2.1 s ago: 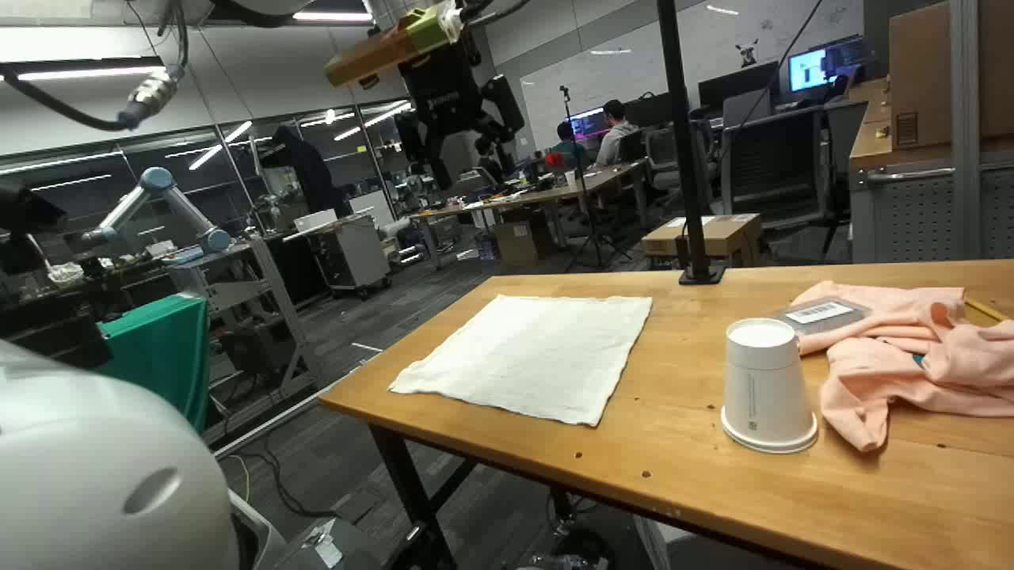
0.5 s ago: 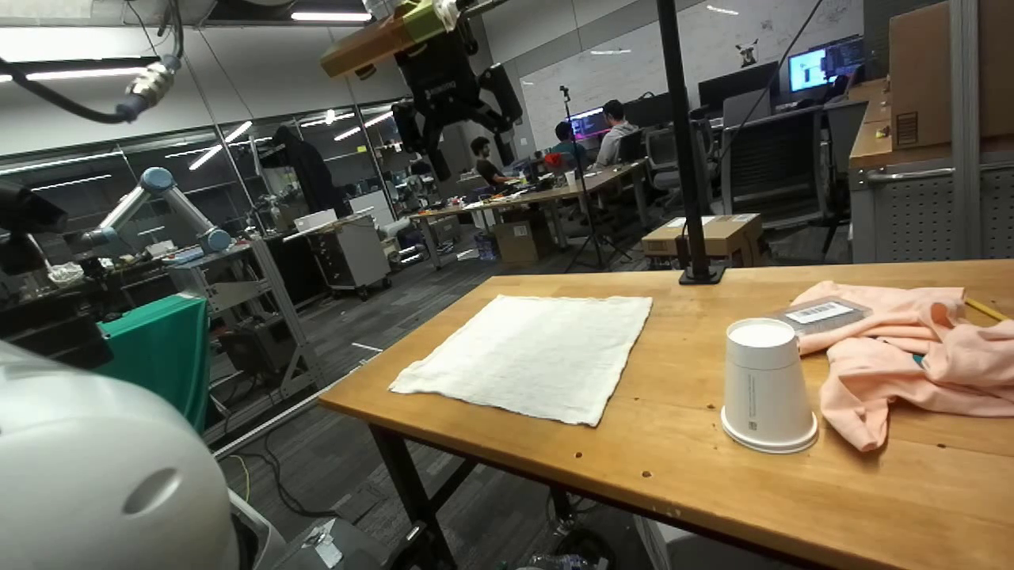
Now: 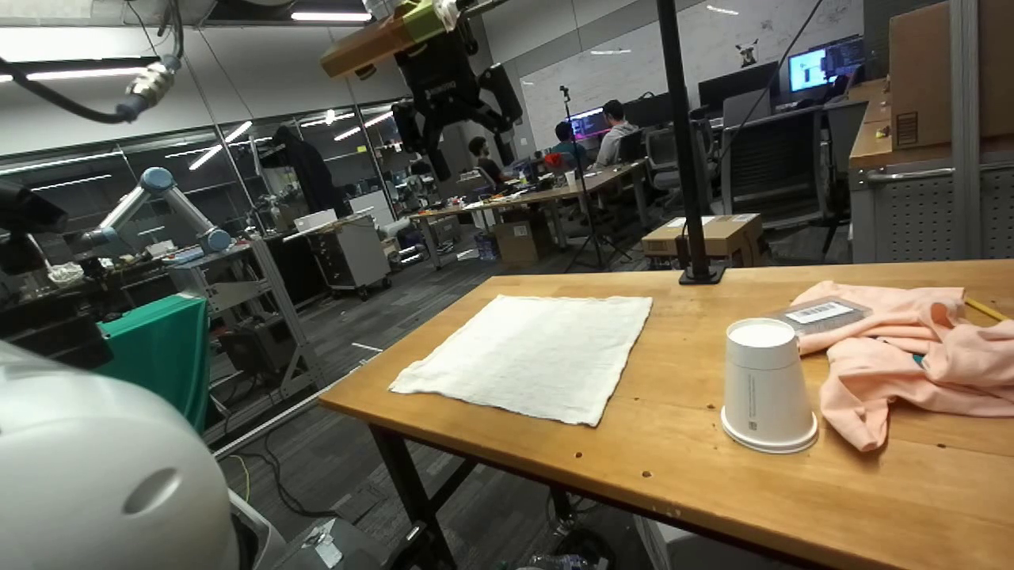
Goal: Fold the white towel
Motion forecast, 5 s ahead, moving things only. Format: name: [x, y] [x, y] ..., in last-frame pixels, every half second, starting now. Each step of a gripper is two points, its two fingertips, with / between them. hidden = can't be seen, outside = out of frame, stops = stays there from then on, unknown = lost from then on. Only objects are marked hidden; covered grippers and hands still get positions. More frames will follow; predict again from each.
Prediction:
gripper: [510, 163]/[450, 179] [510, 163]/[450, 179] [513, 164]/[453, 181] [513, 164]/[454, 181] [514, 164]/[454, 181] [514, 164]/[454, 181] [530, 230]/[468, 242] [565, 290]/[505, 303] [599, 328]/[537, 342] [631, 352]/[567, 372] [641, 377]/[575, 394]

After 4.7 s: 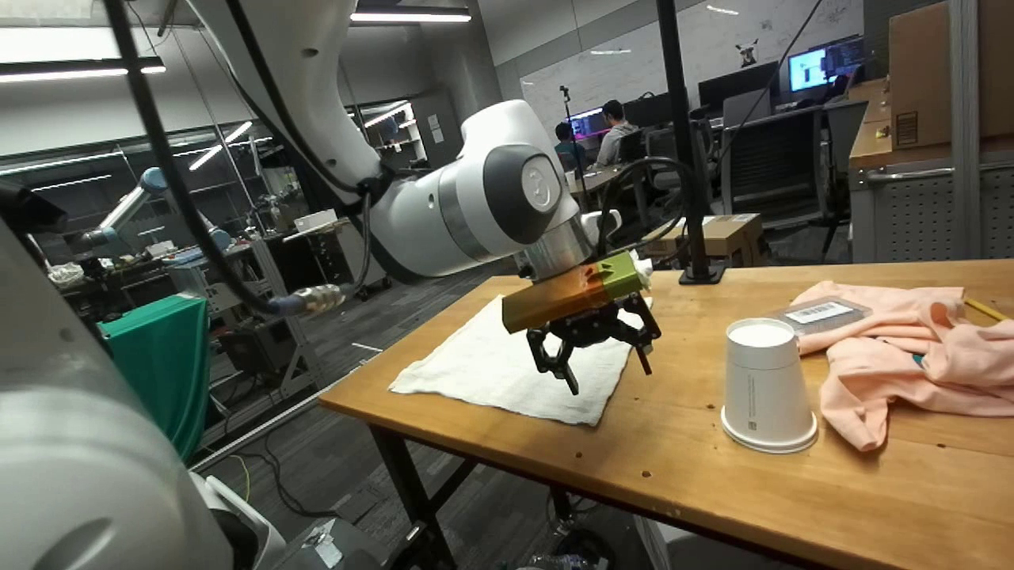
white towel: [534, 355] [534, 355] [534, 355] [534, 355] [534, 355] [538, 356] [544, 360] [553, 368] [546, 362] [543, 359] [540, 355]
gripper: [644, 369]/[578, 389] [626, 378]/[562, 388] [616, 395]/[554, 398] [621, 401]/[560, 405] [626, 406]/[564, 411] [622, 409]/[590, 411] [620, 415]/[613, 416] [634, 432]/[626, 432] [624, 390]/[616, 392] [600, 357]/[592, 359] [564, 321]/[559, 323]

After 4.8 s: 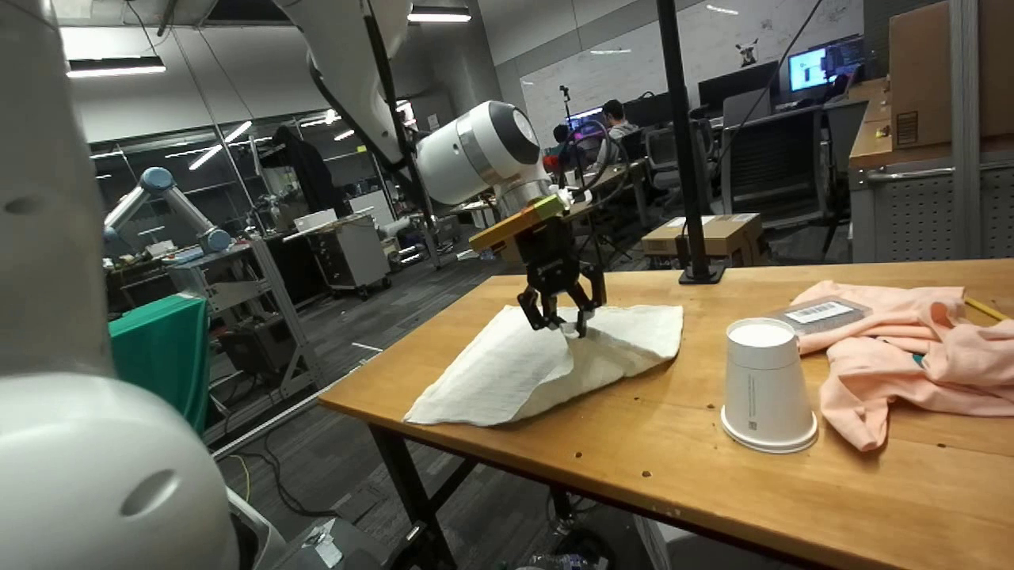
white towel: [543, 358] [534, 350] [525, 342] [520, 337] stops
gripper: [586, 341]/[580, 343] [531, 300]/[526, 303] [503, 298]/[499, 301] [492, 280]/[487, 283] [500, 258]/[496, 261] [525, 277]/[504, 287] [554, 272]/[515, 288] [600, 264]/[559, 282] [605, 241]/[565, 260] [603, 246]/[564, 265] [613, 259]/[575, 275]

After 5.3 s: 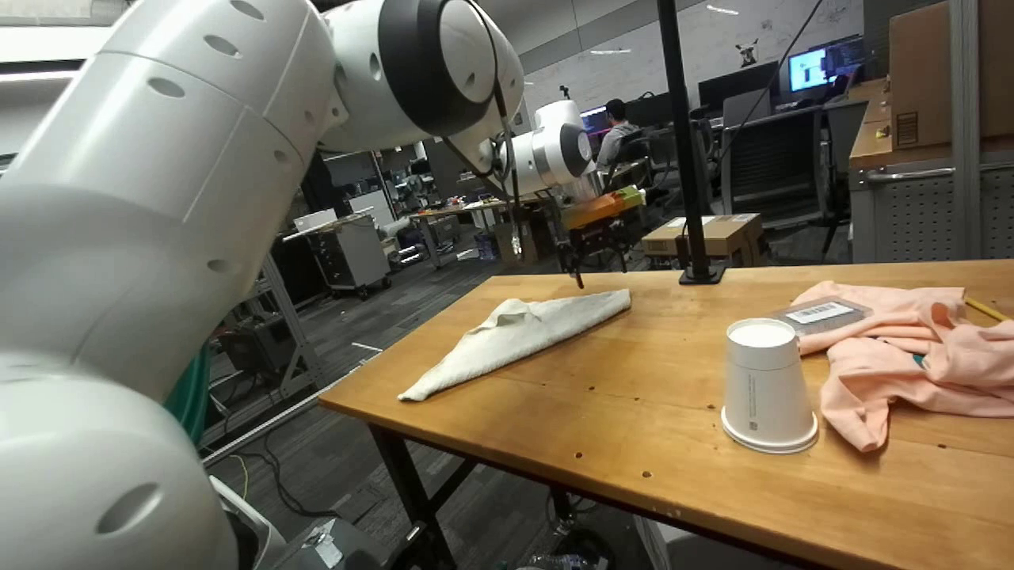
white towel: [517, 336] [517, 336] [517, 336] [514, 336] [510, 336] [506, 336] [502, 337] [496, 341] [489, 343] [482, 344] [478, 345]
gripper: [622, 272]/[583, 287] [633, 294]/[593, 308] [630, 304]/[590, 316] [615, 306]/[598, 312] [597, 305]/[594, 306] [576, 289]/[573, 290] [540, 276]/[537, 277] [518, 289]/[516, 291] [493, 295]/[490, 297] [471, 296]/[469, 298] [460, 297]/[458, 300]

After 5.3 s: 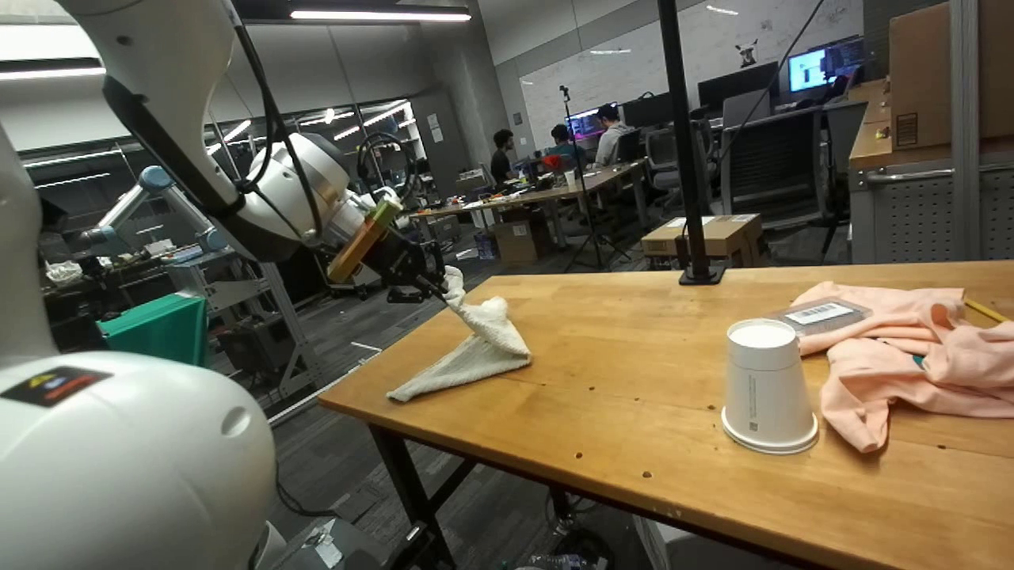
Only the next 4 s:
gripper: [455, 298]/[453, 301] [445, 300]/[440, 306] [435, 309]/[433, 311] [431, 313]/[430, 314] [434, 311]/[432, 314] [442, 306]/[430, 317] stops

